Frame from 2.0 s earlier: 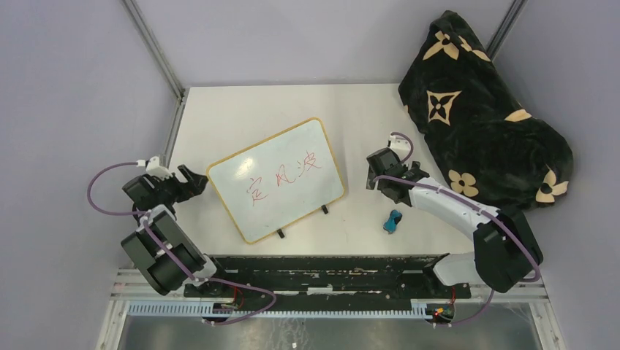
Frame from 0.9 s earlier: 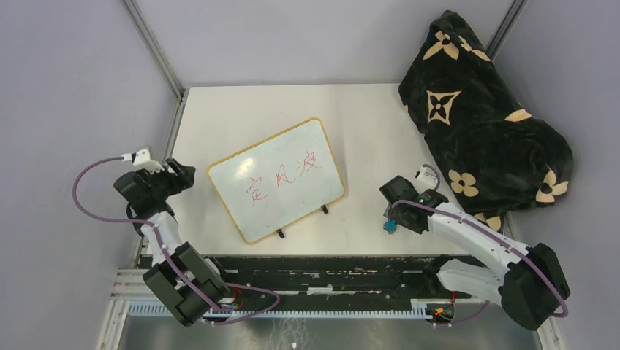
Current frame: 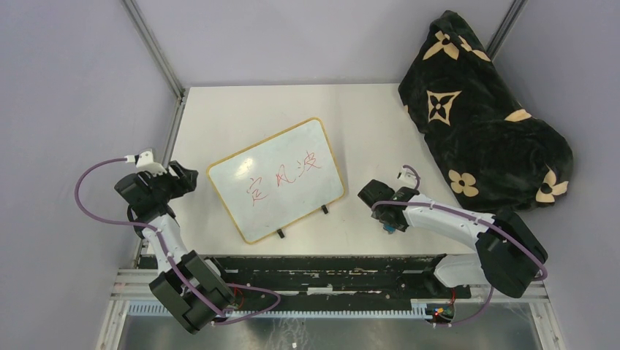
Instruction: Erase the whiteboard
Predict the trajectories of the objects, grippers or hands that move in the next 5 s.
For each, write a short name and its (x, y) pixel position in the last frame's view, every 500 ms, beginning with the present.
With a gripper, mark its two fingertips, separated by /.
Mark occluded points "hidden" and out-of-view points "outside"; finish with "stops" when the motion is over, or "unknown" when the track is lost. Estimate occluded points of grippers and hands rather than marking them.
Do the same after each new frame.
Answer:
robot's left gripper: (178, 176)/(195, 171) (178, 176)/(195, 172) (179, 175)/(196, 171) (186, 172)/(203, 172) (187, 164)/(201, 168) (188, 156)/(197, 162) (200, 143)/(209, 151) (212, 153)/(220, 161) (219, 159)/(225, 166) (230, 169)/(232, 171) (232, 170)/(233, 171)
robot's right gripper: (384, 214)/(400, 221) (392, 218)/(396, 221) (390, 210)/(390, 210) (382, 177)/(382, 177) (370, 175)/(370, 175) (368, 177)/(368, 177) (367, 176)/(367, 176) (366, 177)/(366, 177) (365, 178)/(365, 178) (364, 179)/(364, 179) (360, 176)/(360, 176)

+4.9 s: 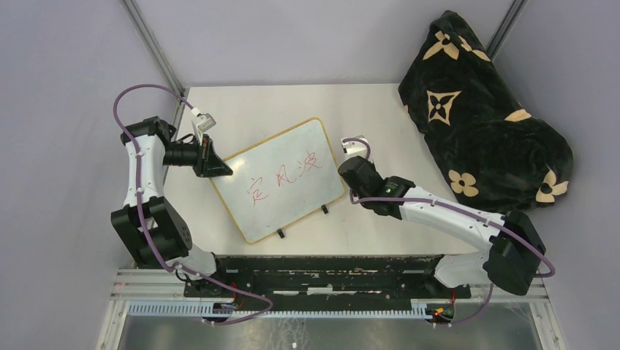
small blue eraser: hidden hidden hidden hidden (295, 159) (301, 157) (318, 145) (309, 148) (305, 147) (306, 143) (316, 138)
robot's right gripper: (361, 177)/(361, 177) (338, 160)/(338, 160) (319, 141)/(319, 141) (315, 143)/(315, 143) (299, 160)/(299, 160) (305, 156)/(305, 156) (327, 143)/(327, 143) (312, 149)/(312, 149) (308, 148)/(308, 148) (300, 142)/(300, 142) (321, 135)/(321, 135)

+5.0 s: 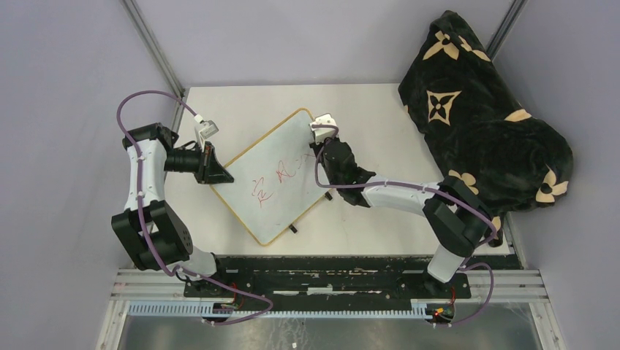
small blue eraser: (316, 137) (312, 148) (290, 160) (311, 146) (304, 150) (300, 154) (309, 153) (313, 154) (316, 153) (312, 156) (297, 163)
robot's right gripper: (320, 135)/(320, 135) (316, 152)/(316, 152) (290, 160)/(290, 160) (316, 143)/(316, 143) (305, 151)/(305, 151) (294, 157)/(294, 157) (328, 145)/(328, 145) (302, 159)/(302, 159) (311, 156)/(311, 156) (318, 154)/(318, 154) (292, 167)/(292, 167)

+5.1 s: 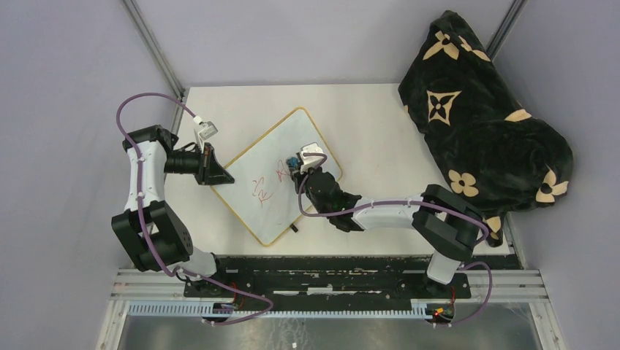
small blue eraser: (294, 165) (316, 160) (304, 159) (272, 175) (280, 164) (292, 153) (275, 177) (295, 169) (306, 163) (279, 181) (307, 171)
robot's right gripper: (293, 167)/(293, 167) (322, 158)/(322, 158) (306, 160)/(306, 160) (269, 177)/(269, 177) (277, 165)/(277, 165) (302, 141)/(302, 141) (275, 177)/(275, 177) (297, 168)/(297, 168) (307, 164)/(307, 164) (279, 182)/(279, 182) (314, 169)/(314, 169)

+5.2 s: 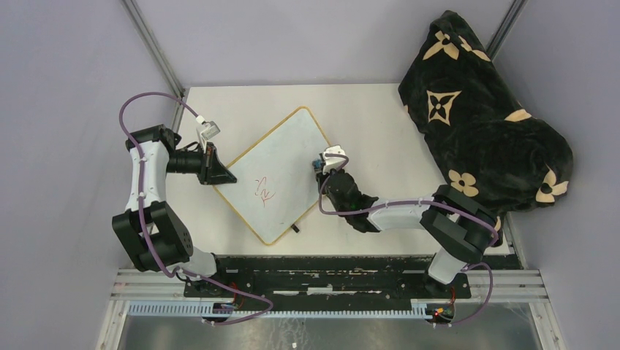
small blue eraser: (318, 167) (268, 191) (240, 207) (253, 191) (267, 174) (259, 179) (259, 184) (259, 194) (274, 188) (263, 194) (276, 188)
robot's right gripper: (318, 168)/(318, 168) (266, 180)/(266, 180) (241, 208)/(241, 208) (268, 175)/(268, 175) (269, 173)/(269, 173) (261, 180)/(261, 180) (255, 189)/(255, 189) (262, 193)/(262, 193) (278, 187)/(278, 187) (266, 194)/(266, 194) (277, 189)/(277, 189)

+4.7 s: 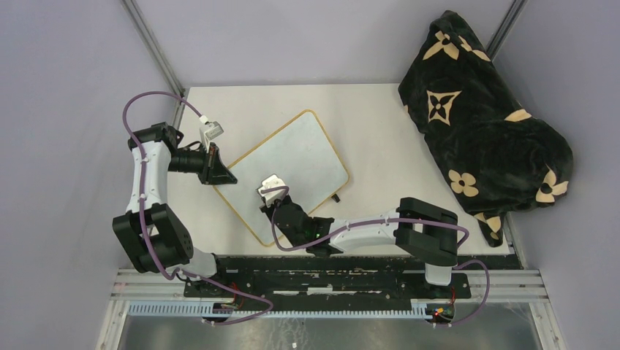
small blue eraser: (263, 194) (285, 184) (266, 193) (257, 205) (289, 182) (264, 208) (264, 209) (293, 182) (322, 163) (333, 161) (339, 162)
robot's left gripper: (237, 179)/(237, 179) (239, 178)/(239, 179) (237, 178)/(238, 179) (238, 178)/(238, 179) (239, 178)/(239, 178) (238, 178)/(238, 179) (239, 178)/(239, 178) (239, 178)/(240, 178) (239, 177)/(240, 178) (239, 173)/(242, 175) (234, 154)/(244, 161)
robot's right gripper: (266, 194)/(266, 194) (289, 182)/(289, 182) (274, 191)/(274, 191) (256, 205)/(256, 205) (292, 181)/(292, 181) (261, 209)/(261, 209) (264, 211)/(264, 211) (295, 178)/(295, 178) (327, 162)/(327, 162) (336, 163)/(336, 163) (342, 164)/(342, 164)

